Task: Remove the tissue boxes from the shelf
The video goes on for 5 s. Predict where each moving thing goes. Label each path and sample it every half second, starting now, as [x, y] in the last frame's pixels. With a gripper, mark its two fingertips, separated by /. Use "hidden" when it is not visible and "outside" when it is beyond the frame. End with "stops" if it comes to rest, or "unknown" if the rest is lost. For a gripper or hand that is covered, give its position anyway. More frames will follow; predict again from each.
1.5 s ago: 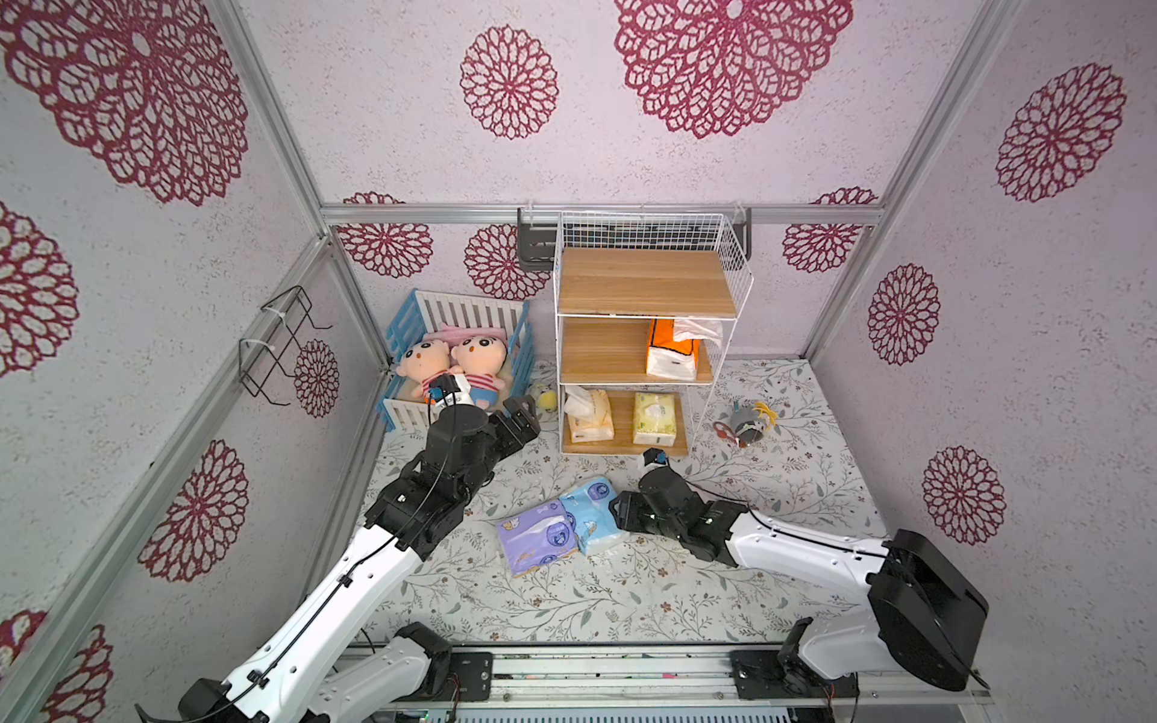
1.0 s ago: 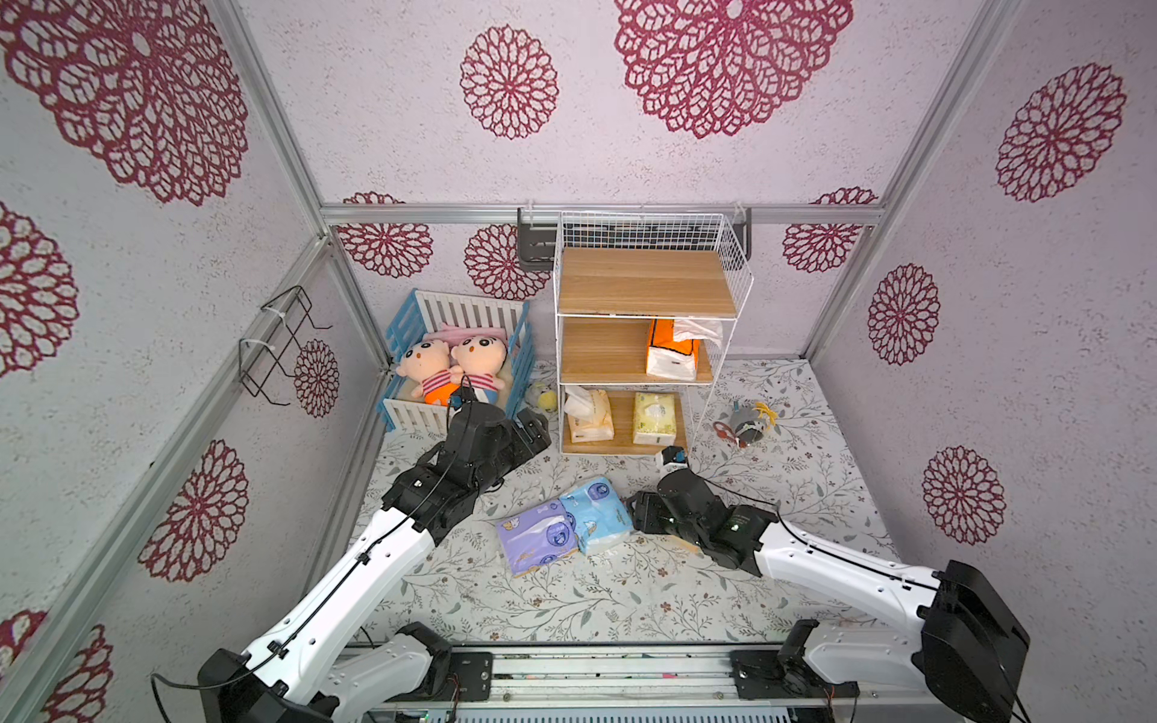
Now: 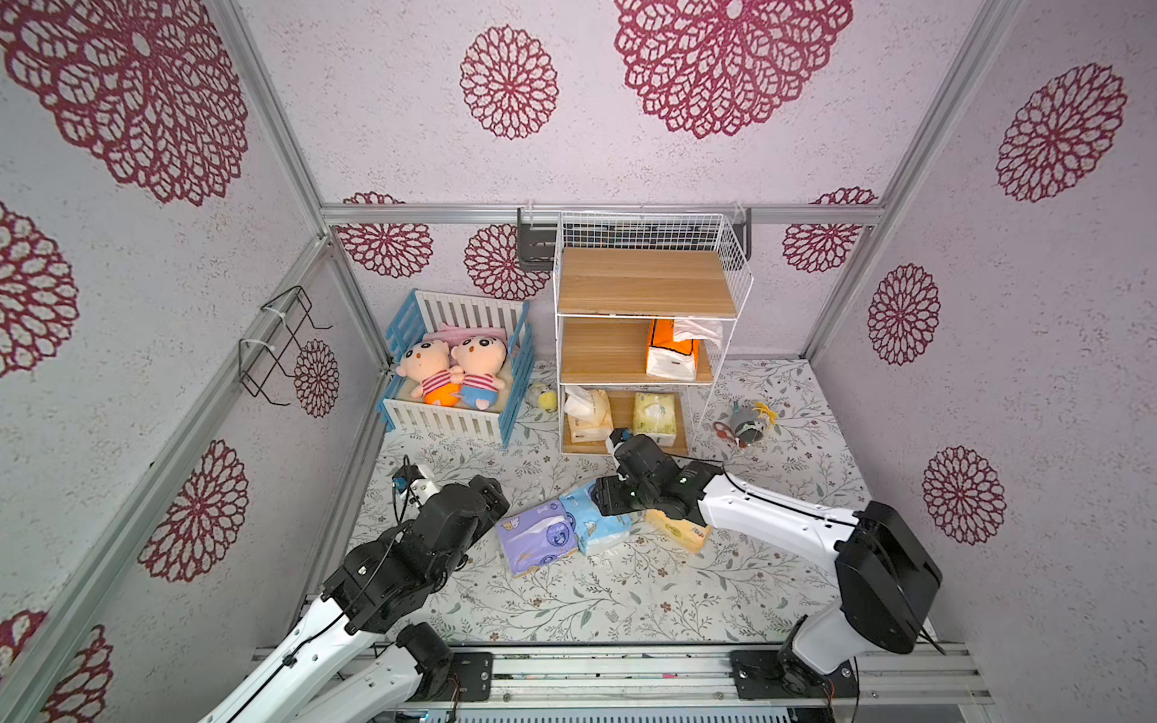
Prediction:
robot's left gripper: [461, 520]/[499, 484] [468, 527]/[503, 491] [489, 521]/[524, 489] [504, 482]/[544, 456] [536, 403]/[577, 386] [545, 390]/[586, 375] stops
robot's right gripper: [593, 496]/[619, 492] [611, 526]/[636, 519] [626, 520]/[650, 513] [664, 471]/[697, 470] [675, 446]/[711, 448] [675, 402]/[710, 406] [676, 366]/[709, 373] [677, 354]/[704, 361] [683, 354]/[694, 357] [688, 356]/[689, 356] [696, 372]/[697, 373]

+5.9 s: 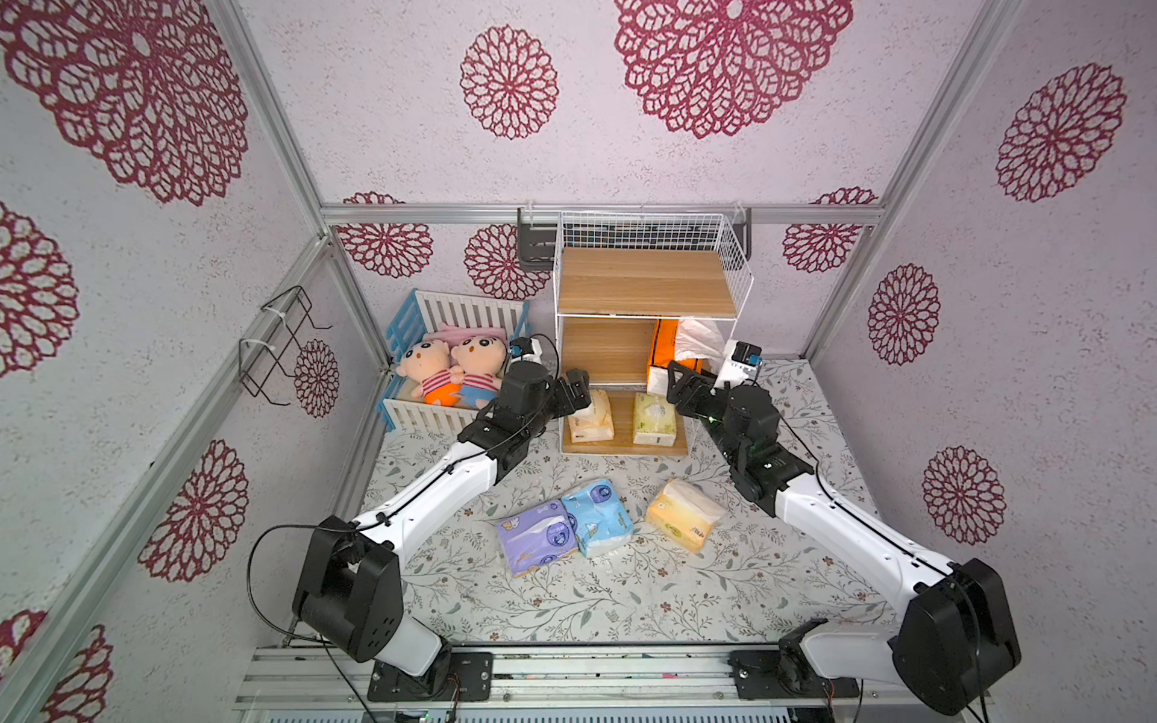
orange tissue pack: [678, 358] [675, 358] [680, 364] [701, 406] [724, 453] [747, 482] [753, 489] stops
robot's left gripper: [544, 387]/[585, 374] [543, 388]/[584, 375] [530, 383]/[573, 369] [504, 381]/[549, 364] [502, 384]/[546, 367] [502, 391]/[545, 373] [502, 397]/[545, 379] [504, 397]/[546, 376] stops
robot's right gripper: [671, 364]/[699, 372] [684, 365]/[693, 368] [695, 368]/[698, 369] [713, 410]/[716, 411] [733, 461]/[736, 462] [759, 483]/[762, 485] [759, 493]/[762, 495] [749, 484]/[777, 501] [730, 482]/[753, 494] [723, 469]/[744, 478] [708, 480]/[730, 489]

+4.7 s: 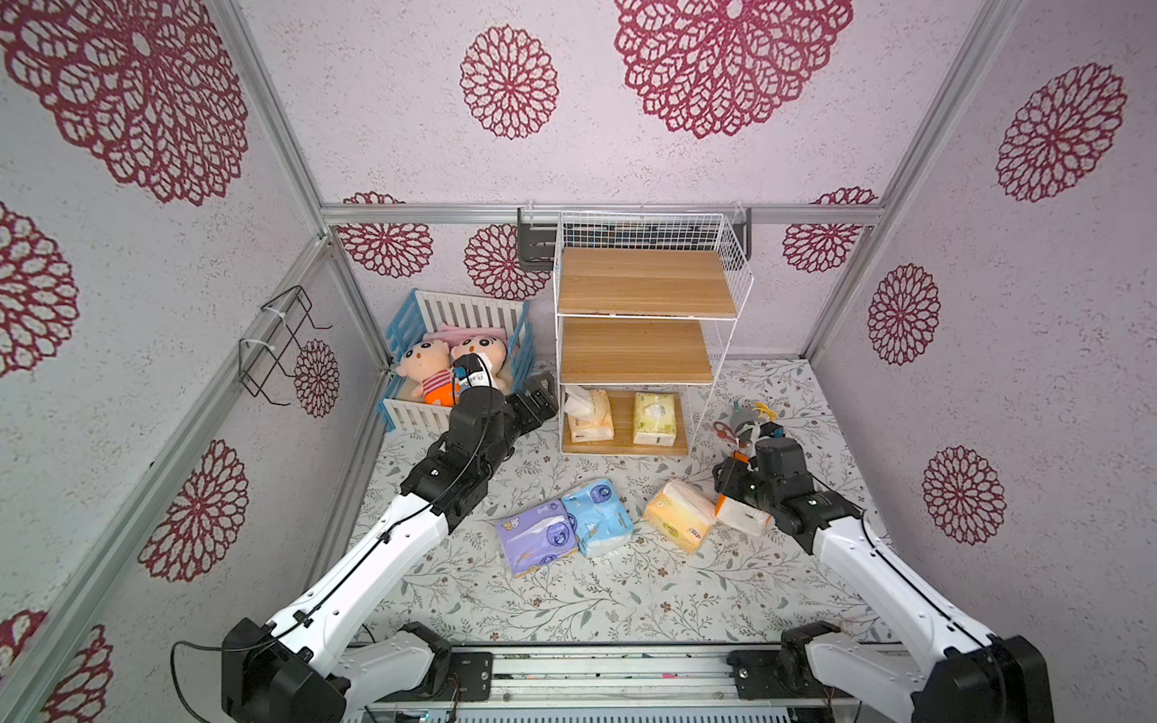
purple tissue pack: [535, 537] [535, 537] [535, 537] [535, 537] [535, 537] [535, 537] [512, 543] stops
blue tissue pack: [597, 515] [597, 515] [597, 515] [597, 515] [597, 515] [597, 515] [568, 514] stops
robot's left gripper: [511, 398]/[550, 376] [512, 399]/[550, 377] [509, 415]/[548, 394] [510, 462]/[548, 440] [525, 491]/[561, 466] [518, 510]/[551, 482] [479, 485]/[511, 453] [476, 482]/[513, 453] [479, 442]/[515, 414] stops
robot's right gripper: [713, 470]/[734, 479] [712, 489]/[736, 497] [703, 475]/[724, 483] [644, 493]/[665, 497] [622, 519]/[644, 522] [611, 524]/[632, 526] [571, 512]/[592, 512] [582, 497]/[605, 498] [622, 443]/[647, 454] [606, 424]/[626, 437] [599, 418]/[621, 431]

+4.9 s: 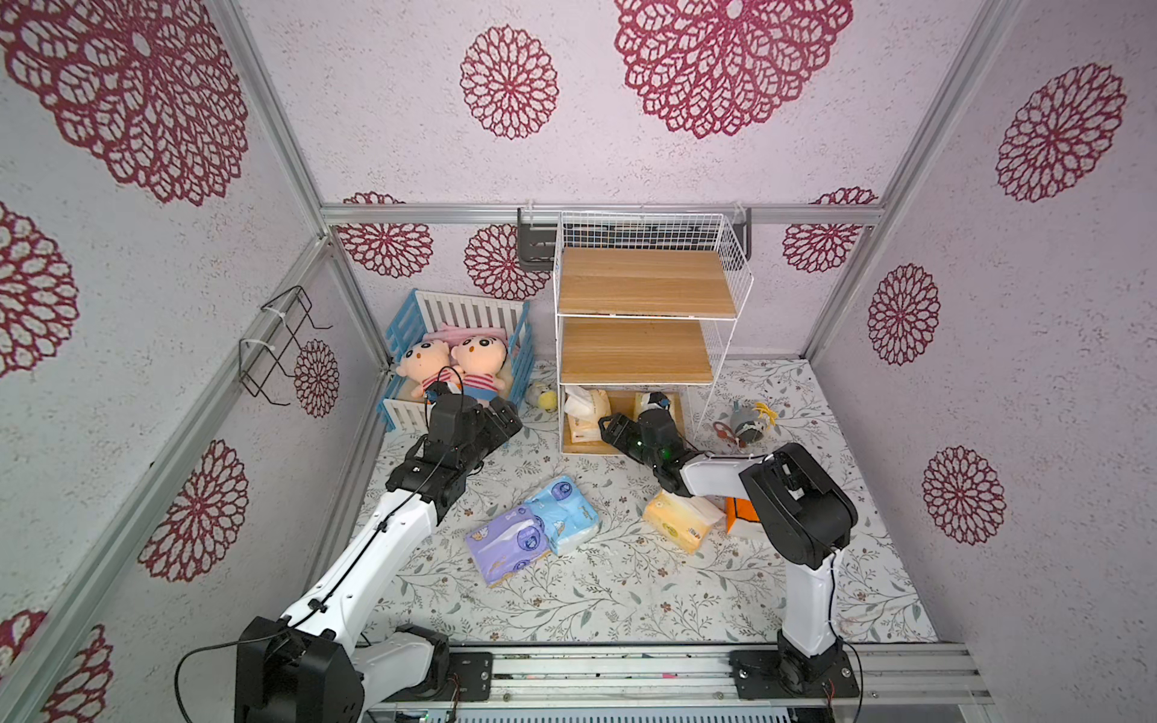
peach tissue pack with protruding tissue: [589, 416] [589, 416] [589, 417] [593, 423] [608, 447] [619, 482] [626, 513] [627, 526] stops
robot's left gripper: [479, 434]/[513, 406] [481, 434]/[515, 406] [480, 438]/[514, 410] [479, 435]/[511, 405] [482, 435]/[513, 405] [486, 433]/[516, 402] [502, 428]/[534, 399] [503, 429]/[535, 400] [487, 442]/[521, 413] [483, 458]/[519, 431] [495, 467]/[530, 440]
robot's right gripper: [601, 420]/[622, 433] [595, 416]/[616, 428] [601, 422]/[613, 428] [612, 423]/[618, 425] [630, 446]/[634, 448] [648, 460]/[652, 462] [652, 514]/[657, 516] [638, 532]/[657, 538] [631, 512]/[652, 518] [625, 509]/[647, 515] [640, 514]/[661, 521]

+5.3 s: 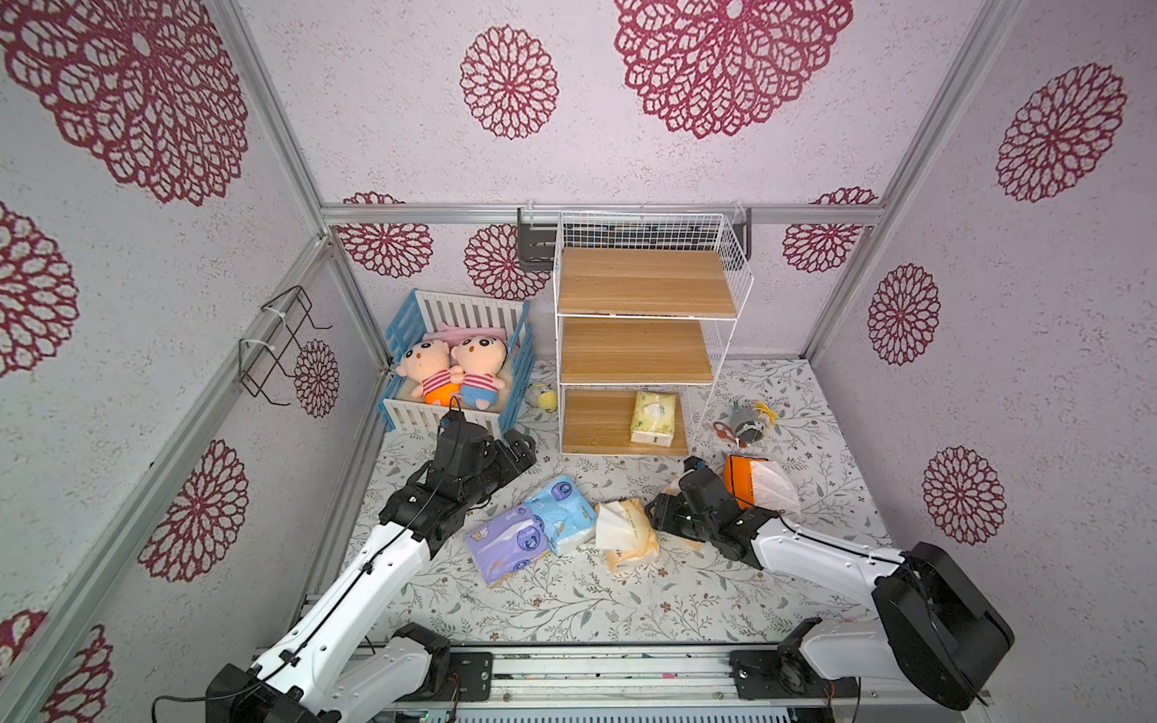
yellow tissue pack: [653, 418] [653, 418] [653, 418] [653, 418] [653, 417] [655, 416] [657, 417] [661, 426] [662, 452] [660, 478] [650, 483]
robot's right gripper: [646, 510]/[668, 517] [671, 503]/[695, 508] [648, 462]/[677, 471] [649, 434]/[671, 450] [642, 423]/[657, 442] [638, 422]/[651, 441] [640, 435]/[643, 441] [648, 444]/[648, 444] [653, 459]/[654, 459] [655, 507]/[656, 507] [660, 534]/[664, 536]

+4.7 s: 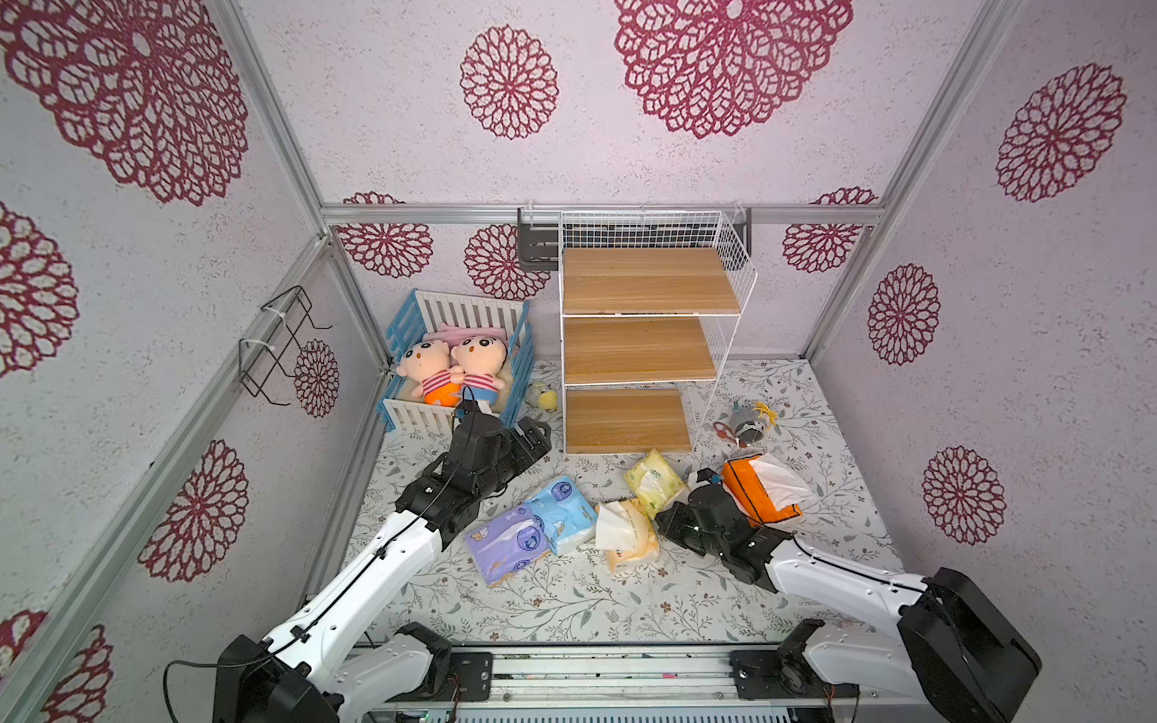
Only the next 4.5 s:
robot's left gripper: [516, 455]/[549, 428] [503, 450]/[538, 422] [499, 453]/[535, 425] [504, 451]/[541, 424] [464, 449]/[508, 424] [413, 445]/[468, 432] [401, 455]/[452, 444] [397, 457]/[445, 445] [409, 455]/[456, 448] [398, 446]/[444, 436]
robot's right gripper: [657, 519]/[658, 520] [652, 539]/[662, 543] [644, 507]/[661, 511] [655, 491]/[680, 498] [637, 475]/[668, 483] [705, 436]/[752, 445] [735, 441]/[785, 449] [745, 445]/[794, 455] [737, 445]/[785, 450] [736, 444]/[784, 449]

